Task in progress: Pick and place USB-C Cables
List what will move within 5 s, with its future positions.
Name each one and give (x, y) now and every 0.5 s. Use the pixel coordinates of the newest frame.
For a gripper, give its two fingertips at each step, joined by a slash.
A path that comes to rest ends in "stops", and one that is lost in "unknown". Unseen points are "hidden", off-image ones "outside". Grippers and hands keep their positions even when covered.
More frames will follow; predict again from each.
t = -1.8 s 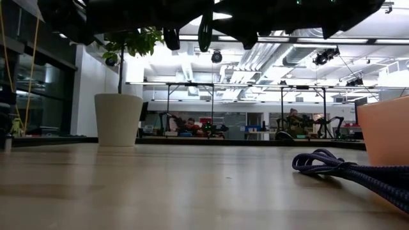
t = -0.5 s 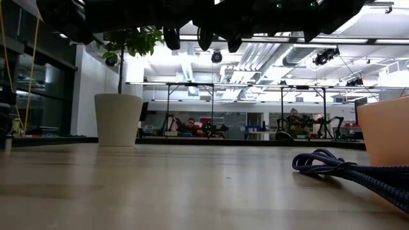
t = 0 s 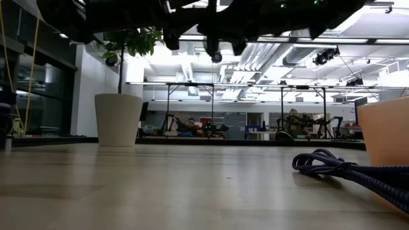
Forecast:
black coiled USB-C cable: (212, 21) (281, 31) (304, 32) (306, 31) (306, 31) (306, 31) (308, 29) (333, 26) (373, 33) (396, 58) (400, 93)
robot's left gripper: (213, 8)/outside (200, 9)/outside (195, 25)/(195, 11) (195, 25)/(195, 11) (193, 27)/(192, 26) (151, 23)/(151, 23) (140, 10)/(140, 10) (141, 11)/(141, 11) (141, 11)/(141, 11) (141, 14)/(141, 14) (145, 26)/(145, 26)
robot's right gripper: (199, 25)/(199, 26) (271, 50)/(270, 50) (293, 44)/(293, 44) (293, 43)/(292, 44) (293, 42)/(293, 43) (293, 42)/(293, 43) (294, 41)/(294, 42) (309, 38)/(308, 39) outside outside outside

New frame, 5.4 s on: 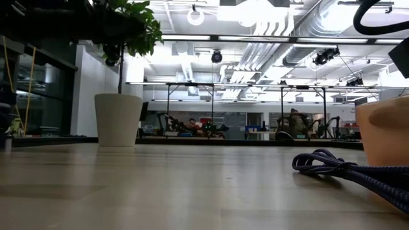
robot's left gripper: (145, 28)/(145, 28) (145, 28)/(145, 28) (145, 28)/(145, 28) (145, 28)/(145, 28) (145, 27)/(145, 27) (145, 17)/(145, 17) (145, 5)/(145, 5) outside (312, 49)/(302, 37) (370, 138)/(359, 151) (369, 159)/(358, 189)
robot's right gripper: outside outside outside (390, 50)/(369, 58) (281, 44)/(274, 56) outside/(259, 5) outside/(258, 11) stops

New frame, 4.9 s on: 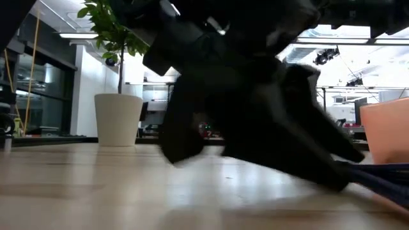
blue braided USB-C cable: (364, 174) (371, 170) (369, 167) (360, 165) (342, 167) (325, 168) (325, 168) (325, 166) (296, 155) (214, 107) (194, 26)
robot's left gripper: (363, 161)/(348, 186) (373, 156)/(363, 184) (355, 152)/(355, 156) (347, 165)/(346, 165) (275, 142)/(275, 142) (310, 124)/(308, 126) (318, 132)/(308, 145) (310, 166)/(301, 177) (276, 161)/(275, 162) (200, 117)/(200, 117) (188, 29)/(188, 29)

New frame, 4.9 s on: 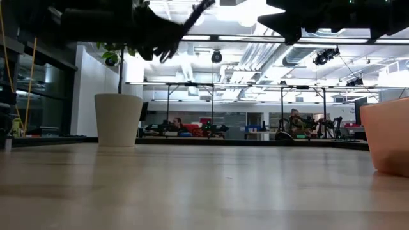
blue braided USB-C cable: (188, 27) (217, 25) (228, 19) (228, 19) (244, 27) (272, 37) (287, 30) (347, 44) (397, 72) hidden hidden
orange container: (398, 137) (398, 137) (398, 137) (398, 137) (398, 137) (398, 137) (398, 137) (398, 137) (398, 137) (404, 137) (406, 137)
robot's left gripper: (187, 32)/(187, 32) (212, 26)/(212, 26) (233, 14)/(233, 14) (233, 17)/(233, 15) (223, 30)/(226, 20) (166, 17)/(164, 5) (157, 17)/(155, 5) stops
robot's right gripper: (266, 2)/(258, 19) outside/(242, 16) outside/(225, 13) (226, 3)/(225, 8) (231, 17)/(231, 18) (265, 36)/(265, 36) (268, 23)/(268, 23) (357, 43)/(357, 43) outside outside outside

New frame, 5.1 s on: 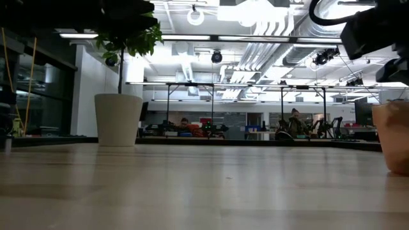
robot's left gripper: (157, 20)/(155, 8) (157, 20)/(155, 8) (157, 21)/(155, 10) (157, 22)/(155, 10) (159, 18)/(157, 7) (158, 22)/(158, 21) (127, 7)/(127, 7) (100, 5)/(100, 5) (98, 8)/(98, 8) stops
robot's right gripper: outside outside (396, 37)/(372, 51) (295, 50)/(290, 55) (270, 6)/(267, 13) (269, 11)/(266, 18) (269, 15)/(266, 22) (269, 16)/(266, 23) (269, 21)/(266, 28) stops

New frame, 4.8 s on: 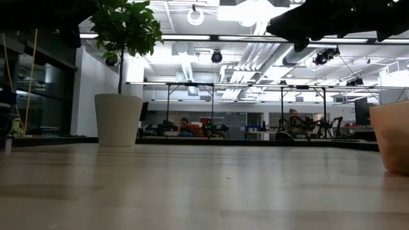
robot's left gripper: (98, 6)/(98, 6) (97, 12)/(97, 12) (103, 45)/(103, 45) stops
robot's right gripper: (269, 22)/(266, 28) (269, 22)/(267, 29) (270, 25)/(267, 31) (270, 26)/(267, 33) (285, 42)/(285, 42) (310, 45)/(310, 45) (315, 46)/(315, 46) (317, 66)/(317, 66) stops

